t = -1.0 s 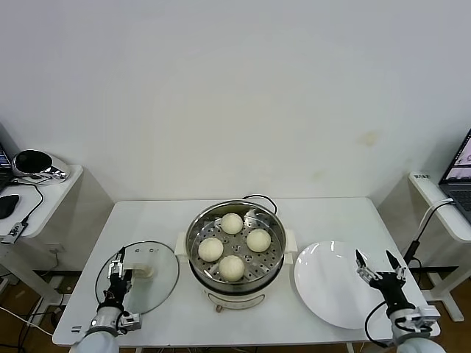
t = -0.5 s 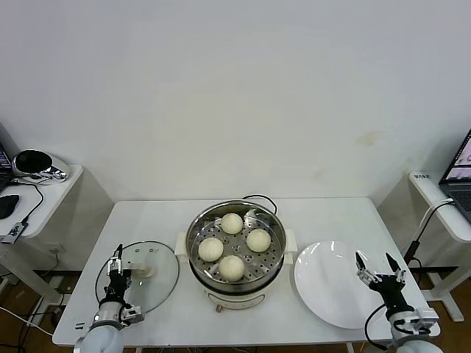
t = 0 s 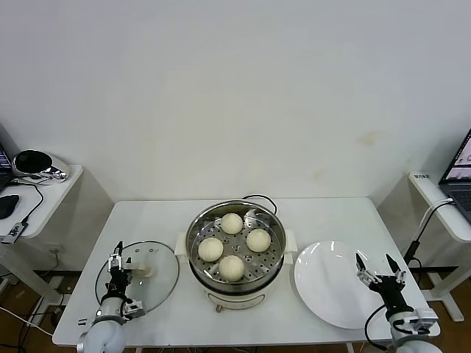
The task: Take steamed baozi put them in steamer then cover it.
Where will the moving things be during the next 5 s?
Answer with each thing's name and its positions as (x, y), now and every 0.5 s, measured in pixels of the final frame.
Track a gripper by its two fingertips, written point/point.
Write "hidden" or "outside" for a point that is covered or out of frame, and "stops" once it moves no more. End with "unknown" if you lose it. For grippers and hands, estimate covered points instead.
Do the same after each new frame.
glass lid with cream handle: (138, 277) (138, 277) (132, 278) (113, 267) (123, 249) (150, 233) (206, 228) (240, 231) (238, 236) (237, 239) (236, 241)
robot's left gripper: (121, 227)/(130, 244) (126, 234)/(130, 243) (124, 239)/(125, 240) (103, 226)/(104, 228) (88, 203)/(89, 205) (126, 189)/(127, 191) (194, 180)/(195, 182) (229, 183)/(230, 186) (230, 189)/(231, 191) (230, 193)/(230, 196) (227, 195)/(228, 198)
robot's right gripper: (390, 244)/(361, 242) (389, 244)/(360, 242) (388, 243)/(360, 240) (385, 241)/(357, 238) (382, 245)/(353, 242) (381, 249)/(352, 245) stops

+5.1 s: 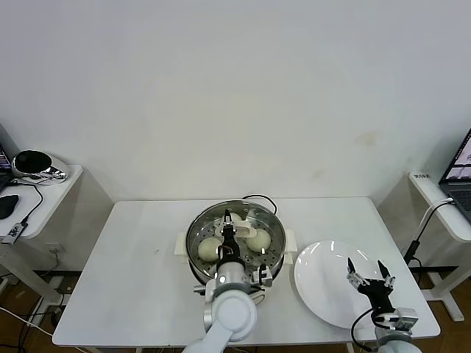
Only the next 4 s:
robot's left gripper: (228, 196)/(228, 198) (228, 196)/(228, 199) (229, 191)/(231, 205) (232, 195)/(237, 219) (225, 197)/(234, 222) (174, 197)/(201, 218) (139, 221)/(173, 230) (121, 251)/(156, 256) (121, 271)/(156, 277)
robot's right gripper: (382, 250)/(353, 247) (382, 251)/(353, 247) (382, 250)/(353, 246) (383, 251)/(354, 247) (374, 255)/(345, 252) (352, 264)/(323, 264) (352, 267)/(322, 269) (350, 273)/(319, 276) (347, 277)/(316, 281)

